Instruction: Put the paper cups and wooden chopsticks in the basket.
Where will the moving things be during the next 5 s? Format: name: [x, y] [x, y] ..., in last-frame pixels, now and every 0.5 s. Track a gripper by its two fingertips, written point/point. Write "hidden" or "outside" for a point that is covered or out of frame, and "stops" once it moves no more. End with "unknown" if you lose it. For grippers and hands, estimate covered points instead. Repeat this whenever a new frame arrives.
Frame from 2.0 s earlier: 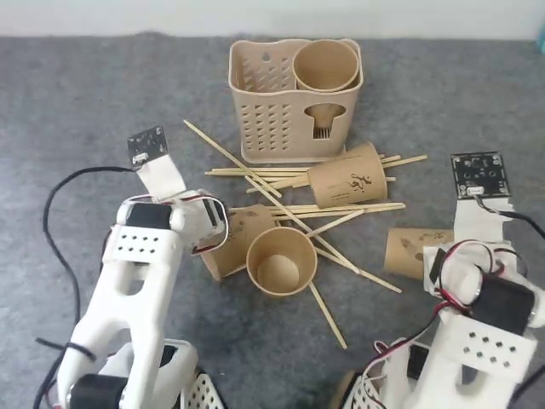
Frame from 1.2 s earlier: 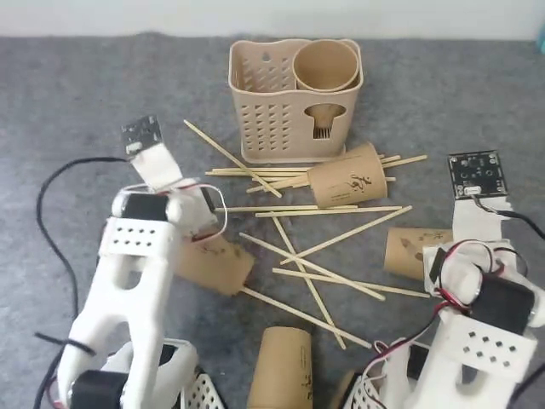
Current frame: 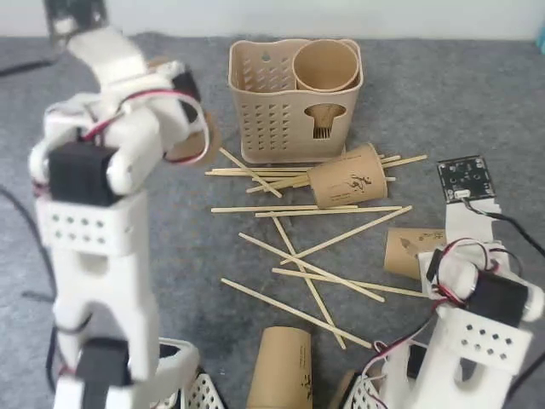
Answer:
brown paper cup: [177, 115] [254, 44] [320, 44] [324, 61] [324, 72] stops
left gripper: [170, 89]/[189, 92] [247, 27]/[264, 27] [319, 31]/[339, 34] [324, 46]/[343, 50] [325, 55]/[362, 55] [253, 86]/[302, 79] [133, 134]/[181, 120] [13, 183]/[60, 162] outside outside outside
right gripper: [439, 275]/[461, 275] [434, 275]/[456, 275] [430, 276]/[451, 276] [427, 275]/[448, 275] [427, 275]/[448, 275] [401, 292]/[418, 288] [359, 320]/[368, 310] [317, 348]/[318, 332] [303, 369]/[304, 354] [301, 357]/[304, 342] [308, 325]/[314, 311]

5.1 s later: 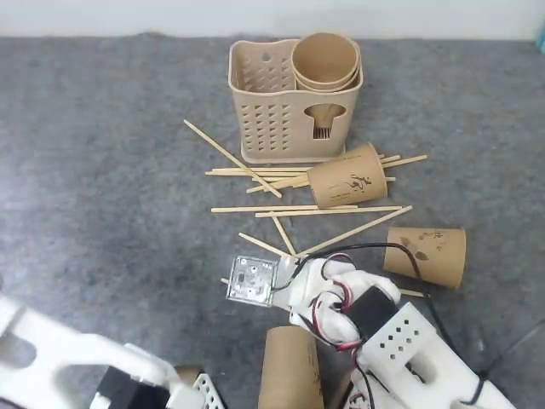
brown paper cup: [291, 371] [291, 371] [283, 371] [299, 367] [305, 372] [304, 372] [300, 372] [295, 371] [290, 371] [289, 371] [292, 366]
right gripper: [310, 319]/[317, 305] [310, 358]/[313, 343] [283, 356]/[285, 341] [296, 294]/[305, 281] [315, 328]/[320, 312] [309, 362]/[312, 345] [304, 367]/[307, 351] [300, 353]/[304, 338] [295, 340]/[302, 326] [300, 357]/[304, 343] [306, 342]/[311, 329]

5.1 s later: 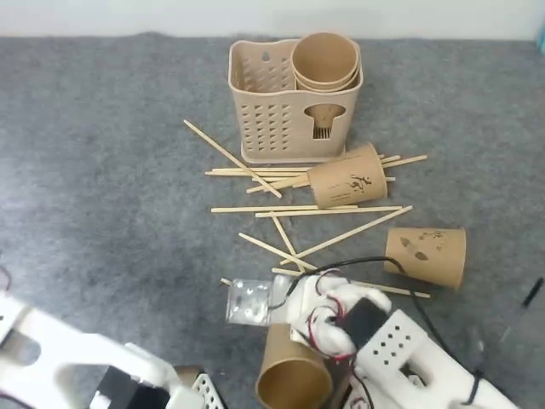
brown paper cup with leaf print: [425, 256] [425, 256] [426, 256] [435, 258] [446, 260] [447, 260] [447, 260] [450, 261] [453, 270] stops
left gripper: outside outside [77, 245]/[122, 253] [207, 264]/[243, 298] [256, 312]/[292, 360] [278, 334]/[302, 393] [281, 354]/[288, 406] [284, 365]/[290, 407] [287, 358]/[303, 407] [288, 348]/[308, 406] [287, 344]/[307, 406]
right gripper: [307, 337]/[313, 324] [326, 308]/[336, 297] [373, 270]/[390, 265] [436, 264]/[455, 268] [444, 263]/[463, 268] [443, 262]/[461, 267] [442, 262]/[460, 267] [445, 264]/[463, 269] outside outside outside

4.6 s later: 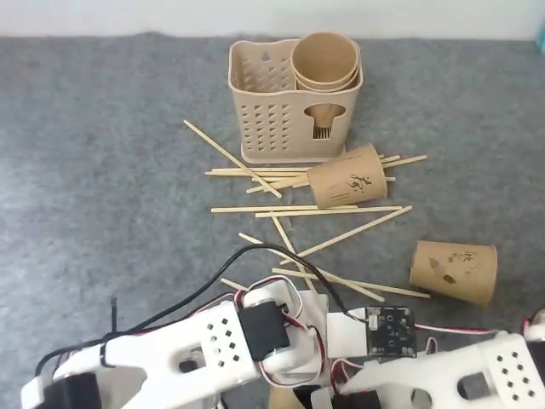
brown paper cup with leaf print: [454, 271] [454, 271] [454, 271] [454, 271] [449, 269] [429, 260] [391, 248] [350, 240] [342, 239] stops
wooden chopstick: [347, 235] [347, 235] [347, 235] [347, 235] [347, 235] [347, 235] [345, 232] [340, 223] stops
left gripper: [288, 346]/[308, 406] [287, 344]/[306, 406] [286, 342]/[304, 407] [283, 337]/[295, 405] [281, 337]/[295, 404] [290, 350]/[326, 404] [298, 346]/[346, 385] [295, 328]/[343, 350] [282, 320]/[333, 353] [273, 328]/[320, 371] [268, 322]/[312, 350]
right gripper: outside outside outside outside [494, 278]/[508, 288] [460, 271]/[477, 277] [436, 263]/[455, 266] [423, 263]/[443, 264] [449, 269]/[468, 273] [480, 275]/[497, 283] [494, 278]/[510, 287]

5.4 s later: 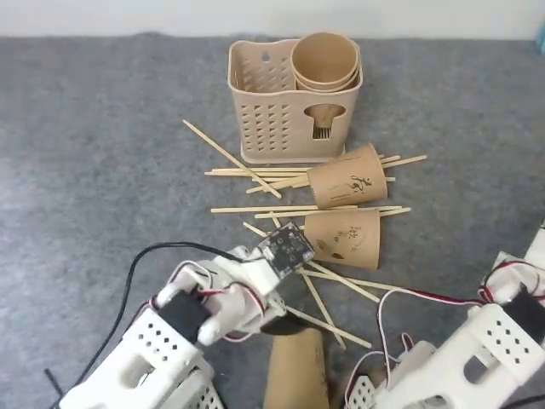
brown paper cup: [297, 371] [297, 371] [297, 371] [290, 371] [277, 371] [258, 371] [250, 370] stops
left gripper: [266, 314]/[307, 325] [254, 290]/[283, 286] [260, 341]/[285, 360] [276, 362]/[298, 384] [274, 366]/[291, 387] [245, 337]/[255, 351] [207, 274]/[220, 283] [198, 276]/[229, 283] [201, 277]/[239, 299] [217, 290]/[246, 325] [225, 296]/[246, 328]
right gripper: [502, 279]/[517, 290] [504, 280]/[519, 291] [504, 280]/[519, 291] outside outside outside outside [453, 286]/[473, 289] [418, 270]/[437, 270] [394, 248]/[413, 247] [395, 240]/[414, 240]

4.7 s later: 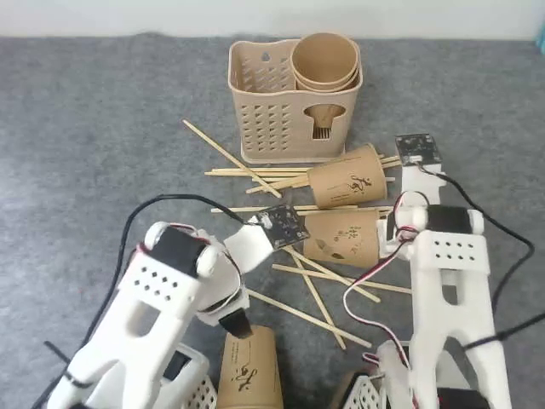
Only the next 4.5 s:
brown paper cup: [250, 370] [254, 363] [257, 357] [261, 354] [270, 367] [272, 370] [277, 369] [291, 368] [291, 372] [290, 373]
left gripper: [225, 298]/[248, 336] [225, 295]/[244, 322] [225, 291]/[241, 309] [224, 286]/[237, 297] [213, 273]/[230, 289] [222, 289]/[239, 318] [232, 301]/[249, 332] [237, 298]/[253, 314] [210, 254]/[236, 275] [225, 268]/[259, 293]
right gripper: [393, 240]/[412, 240] [396, 240]/[415, 240] [398, 239]/[417, 240] [400, 239]/[419, 239] [400, 239]/[419, 239] [400, 239]/[419, 239] [400, 239]/[419, 239] [400, 239]/[419, 239] [400, 239]/[419, 239] [414, 236]/[433, 237]

